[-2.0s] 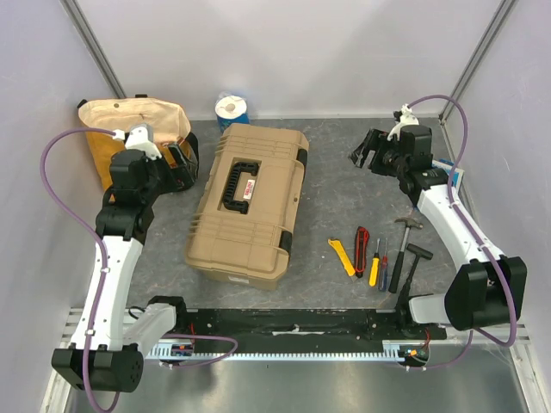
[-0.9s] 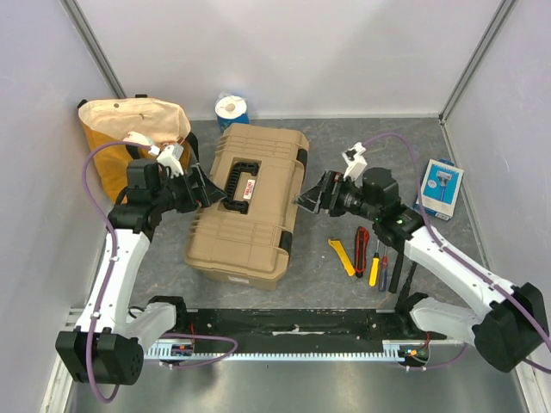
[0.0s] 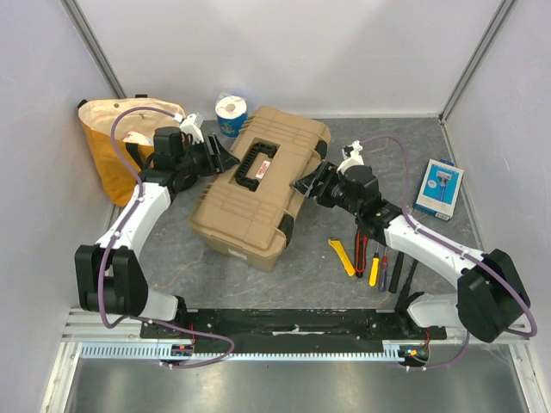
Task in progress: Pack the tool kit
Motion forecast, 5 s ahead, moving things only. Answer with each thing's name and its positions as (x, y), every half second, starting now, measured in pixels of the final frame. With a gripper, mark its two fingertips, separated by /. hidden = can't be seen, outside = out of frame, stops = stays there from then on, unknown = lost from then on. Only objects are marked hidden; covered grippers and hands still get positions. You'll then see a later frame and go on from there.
tan toolbox: (261, 188) (270, 176) (272, 174) (272, 172) (272, 164) (272, 162) (274, 162) (275, 161) (277, 161) (282, 161) (291, 160)
robot's left gripper: (227, 165)/(240, 163) (235, 156)/(251, 153) (217, 166)/(239, 161) (221, 191)/(239, 187) (218, 173)/(235, 167) (217, 173)/(235, 166) (222, 176)/(238, 168) (222, 177)/(238, 168) (226, 179)/(240, 168) (233, 181)/(245, 169) (246, 183)/(258, 171)
robot's right gripper: (293, 184)/(308, 190) (306, 155)/(324, 164) (323, 189)/(339, 197) (309, 205)/(317, 211) (297, 192)/(304, 199) (312, 207)/(320, 219) (309, 210)/(310, 229) (311, 205)/(309, 225) (326, 177)/(316, 195) (336, 179)/(326, 198) (347, 188)/(340, 209)

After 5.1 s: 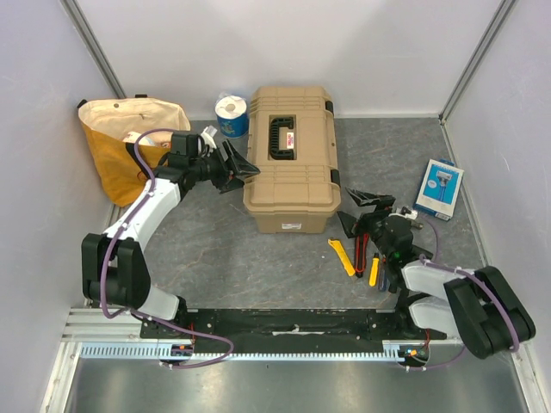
tan toolbox: (292, 160) (294, 159) (294, 158) (293, 158) (293, 158) (292, 158) (291, 158) (282, 156) (275, 155) stops
robot's left gripper: (246, 183)/(258, 171) (248, 183)/(260, 171) (248, 182)/(260, 170) (248, 182)/(260, 170) (247, 182)/(260, 170) (247, 182)/(260, 170) (247, 181)/(260, 169) (237, 170)/(252, 159) (226, 163)/(243, 154) (224, 162)/(241, 153) (223, 158)/(241, 149)
robot's right gripper: (346, 189)/(339, 210) (342, 183)/(333, 204) (341, 182)/(333, 200) (338, 179)/(330, 198) (335, 184)/(332, 192) (336, 182)/(330, 195) (334, 186)/(332, 193) (323, 184)/(322, 190) (314, 182)/(313, 193) (310, 184)/(310, 192) (314, 188)/(317, 198)

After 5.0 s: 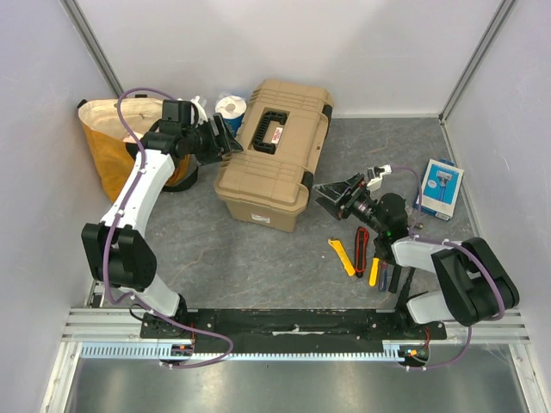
robot's left gripper: (223, 158)/(241, 149) (226, 158)/(245, 150) (225, 159)/(243, 152) (223, 141)/(244, 134) (233, 122)/(255, 115) (229, 117)/(251, 111) (226, 111)/(247, 105) (229, 102)/(250, 97) (235, 106)/(255, 100) (242, 112)/(261, 107) (243, 112)/(261, 108)
robot's right gripper: (314, 187)/(317, 198) (315, 193)/(318, 207) (311, 194)/(309, 214) (324, 147)/(320, 163) (329, 123)/(324, 138) (321, 119)/(317, 134) (322, 117)/(319, 132) (335, 115)/(330, 130) (323, 111)/(315, 126) stops

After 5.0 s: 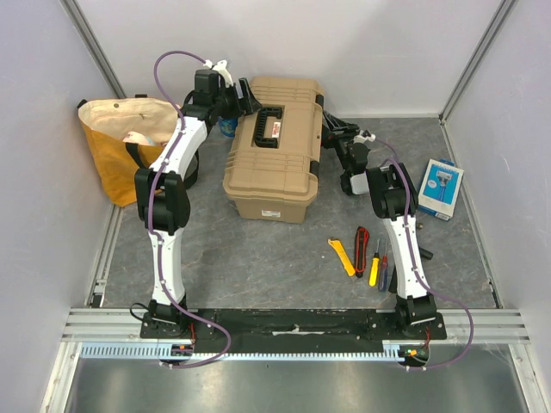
robot's left gripper: (243, 112)/(261, 108) (242, 112)/(261, 108) (242, 113)/(261, 109) (241, 113)/(260, 109) (241, 113)/(260, 109) (237, 114)/(256, 109) (237, 114)/(256, 109) (232, 115)/(254, 109) (223, 150)/(245, 144) (225, 174)/(245, 165) (235, 175)/(252, 167)
robot's right gripper: (321, 114)/(315, 122) (323, 117)/(319, 124) (327, 117)/(327, 121) (328, 103)/(332, 114) (319, 99)/(330, 110) (311, 96)/(328, 106) (333, 114)/(351, 127) (340, 123)/(357, 137) (331, 154)/(343, 167) (335, 176)/(335, 194) (340, 164)/(331, 183)

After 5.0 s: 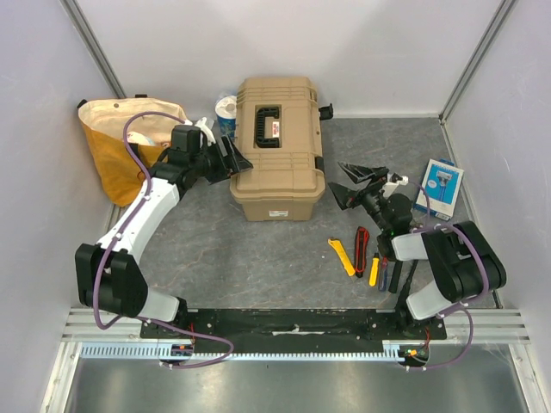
robot's left gripper: (234, 175)/(251, 167) (240, 175)/(256, 169) (244, 176)/(260, 170) (244, 176)/(260, 170) (244, 176)/(260, 170) (243, 176)/(260, 170) (240, 176)/(257, 170) (240, 175)/(257, 170) (239, 175)/(257, 169) (229, 167)/(250, 162) (232, 134)/(253, 130)
robot's right gripper: (339, 164)/(330, 182) (340, 175)/(332, 194) (337, 171)/(328, 192) (333, 166)/(325, 184) (331, 172)/(327, 182) (333, 172)/(330, 180) (339, 155)/(339, 166) (327, 157)/(341, 169) (329, 161)/(351, 168) (345, 155)/(370, 163) (306, 131)/(327, 134)

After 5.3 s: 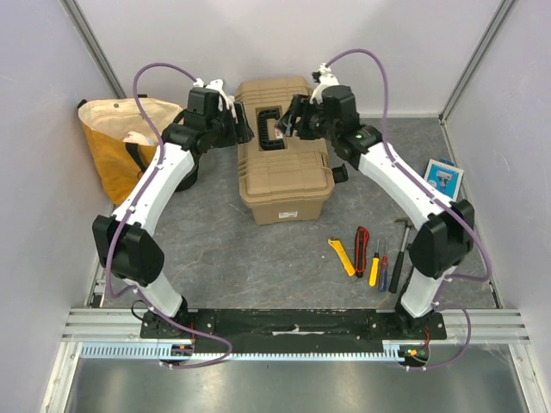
tan toolbox: (282, 151) (282, 151) (281, 151) (279, 151) (278, 151) (278, 151) (278, 151) (277, 151) (269, 153) stops
robot's left gripper: (230, 139)/(252, 135) (216, 141)/(239, 136) (215, 143)/(237, 139) (239, 140)/(258, 136) (263, 136)/(280, 133) (264, 134)/(276, 131) (264, 135)/(272, 133) (264, 134)/(271, 133) (259, 131)/(265, 129) (257, 131)/(262, 130) (257, 117)/(268, 116)
robot's right gripper: (277, 125)/(294, 126) (253, 133)/(269, 133) (249, 129)/(265, 131) (256, 120)/(264, 126) (261, 117)/(268, 124) (293, 112)/(305, 121) (316, 122)/(331, 130) (324, 142)/(340, 150) (328, 148)/(344, 156) stops

